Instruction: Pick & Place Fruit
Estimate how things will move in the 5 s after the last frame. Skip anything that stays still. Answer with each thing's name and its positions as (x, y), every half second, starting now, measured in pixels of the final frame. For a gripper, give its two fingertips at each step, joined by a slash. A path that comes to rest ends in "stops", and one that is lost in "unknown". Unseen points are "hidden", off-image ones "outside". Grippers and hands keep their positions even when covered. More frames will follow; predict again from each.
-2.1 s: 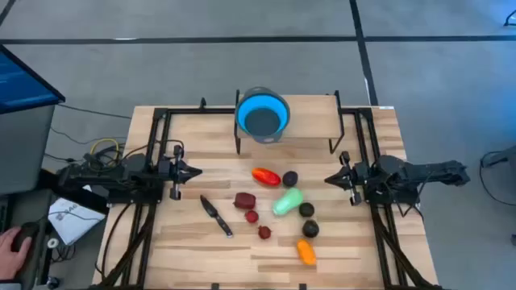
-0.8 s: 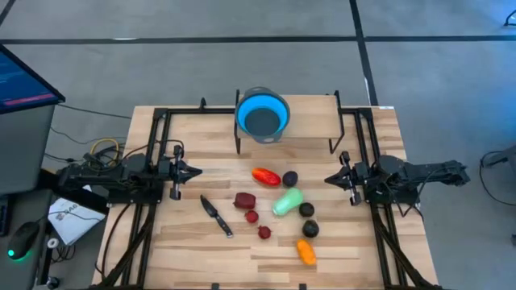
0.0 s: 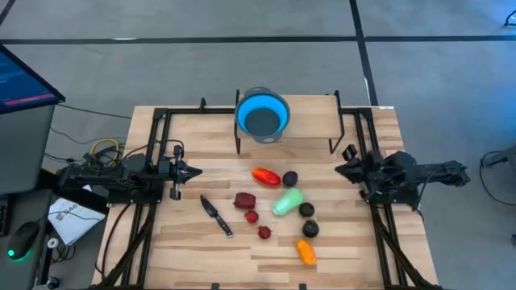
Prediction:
light green squash: (288, 201) hidden hidden hidden (288, 201) (289, 200) (266, 162) (253, 129) (256, 115) (258, 104) (253, 110)
robot's left gripper: (202, 172)/(202, 172) (202, 172)/(202, 172) (201, 170)/(201, 171) (201, 170)/(201, 171) (201, 170)/(201, 171) (201, 170)/(201, 171) (201, 170)/(201, 171) (202, 170)/(202, 171) (201, 170)/(201, 171) (201, 170)/(201, 170) (194, 164)/(193, 165)
robot's right gripper: (336, 168)/(336, 168) (322, 169)/(322, 168) (287, 199)/(287, 194) (289, 218)/(281, 201) (285, 210)/(279, 195) (285, 209)/(281, 198) (249, 181)/(248, 167) (246, 109)/(252, 99) (252, 111)/(258, 101) (253, 110)/(261, 99) (245, 120)/(249, 104)

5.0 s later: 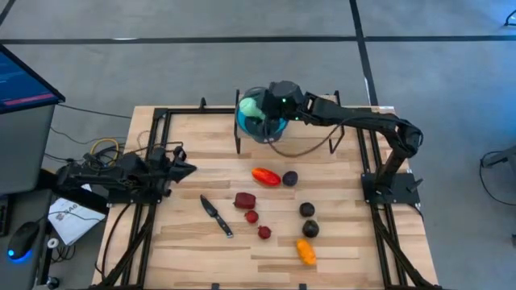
light green squash: (253, 108) (245, 141) (246, 145) (245, 147) (247, 150) (247, 150) (245, 150) (245, 152) (245, 153) (246, 155) (247, 158)
robot's left gripper: (196, 166)/(195, 167) (214, 153)/(214, 160) (231, 132)/(241, 153) (238, 136)/(243, 151) (240, 140)/(242, 150) (237, 143)/(239, 152) (233, 137)/(239, 154) (242, 144)/(243, 160) (243, 148)/(244, 159) (244, 152)/(244, 162) (242, 152)/(242, 163)
robot's right gripper: (246, 118)/(250, 103) (240, 147)/(240, 130) (241, 150)/(242, 133) (240, 154)/(241, 137) (241, 156)/(243, 139) (242, 156)/(244, 139) (240, 156)/(241, 138) (239, 160)/(240, 143) (239, 160)/(239, 143) (246, 164)/(248, 143) (276, 166)/(281, 148)

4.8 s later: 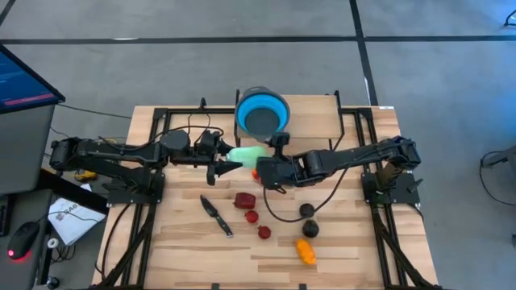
light green squash: (248, 157) (247, 160) (246, 168) (245, 168) (246, 168) (249, 159) (263, 123) (265, 104) (261, 105) stops
robot's left gripper: (243, 153)/(243, 164) (242, 155)/(241, 167) (241, 162)/(238, 177) (241, 161)/(238, 177) (242, 160)/(238, 178) (242, 159)/(239, 180) (240, 161)/(239, 180) stops
robot's right gripper: (264, 162)/(267, 142) (275, 184)/(283, 168) (255, 186)/(258, 170) (247, 179)/(251, 160) (249, 178)/(250, 164) (250, 172)/(252, 159) (270, 120)/(279, 112) (263, 106)/(271, 99) (258, 111)/(266, 102) stops

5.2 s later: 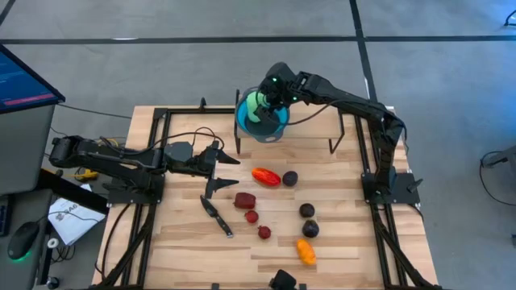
light green squash: (257, 107) (260, 104) (266, 108) (270, 115) (267, 113) (263, 115) stops
red-orange mango: (266, 176) (266, 176) (266, 176) (266, 176) (266, 176) (263, 178) (255, 182) (251, 176) (259, 152) (268, 128) (269, 123)
robot's right gripper: (254, 113)/(264, 102) (257, 100)/(269, 89) (272, 120)/(282, 103) (275, 179)/(280, 160) (263, 189)/(269, 173) (263, 184)/(269, 172) (251, 195)/(255, 185) (258, 179)/(262, 166) (284, 122)/(285, 108) (279, 122)/(273, 109) (279, 123)/(273, 110)

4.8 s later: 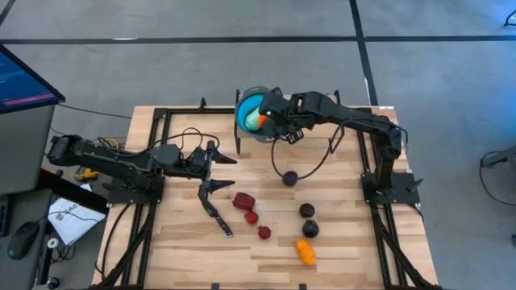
dark red wax apple: (244, 201) (244, 201) (244, 201) (244, 201) (244, 201) (244, 201) (244, 201) (245, 201) (244, 198) (238, 188) (239, 186)
robot's left gripper: (237, 163)/(235, 182) (237, 163)/(235, 182) (237, 163)/(235, 182) (237, 163)/(235, 182) (237, 167)/(235, 185) (234, 182)/(231, 198) (237, 191)/(235, 206) (244, 195)/(242, 209) (242, 193)/(241, 203) (235, 186)/(237, 193) (235, 184)/(238, 191)
robot's right gripper: (279, 122)/(273, 109) (279, 123)/(272, 110) (280, 127)/(271, 109) (284, 128)/(284, 107) (297, 181)/(300, 164) (268, 208)/(273, 194) (255, 209)/(260, 195) (255, 204)/(261, 192) (254, 207)/(257, 193) (245, 199)/(245, 182) (242, 193)/(243, 176)

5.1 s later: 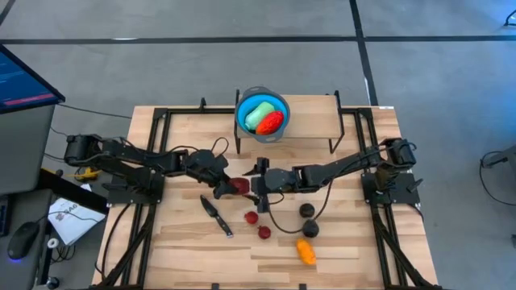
dark red wax apple: (239, 186) (239, 186) (239, 188) (248, 199) (247, 207) (246, 205) (243, 207) (239, 209) (253, 138) (246, 102) (245, 104)
robot's left gripper: (235, 184)/(238, 191) (235, 184)/(238, 191) (238, 183)/(240, 192) (236, 178)/(229, 199) (248, 198)/(240, 218) (251, 199)/(243, 218) (250, 200)/(245, 214) (243, 204)/(238, 217) (255, 129)/(258, 143) (244, 94)/(252, 105) (245, 94)/(255, 109)
robot's right gripper: (242, 194)/(243, 176) (238, 196)/(237, 177) (237, 197)/(239, 184) (246, 205)/(249, 192) (248, 216)/(243, 202) (247, 211)/(241, 198) (247, 210)/(242, 198) (265, 211)/(264, 199) (262, 206)/(265, 192) (256, 208)/(259, 195) (256, 208)/(259, 195)

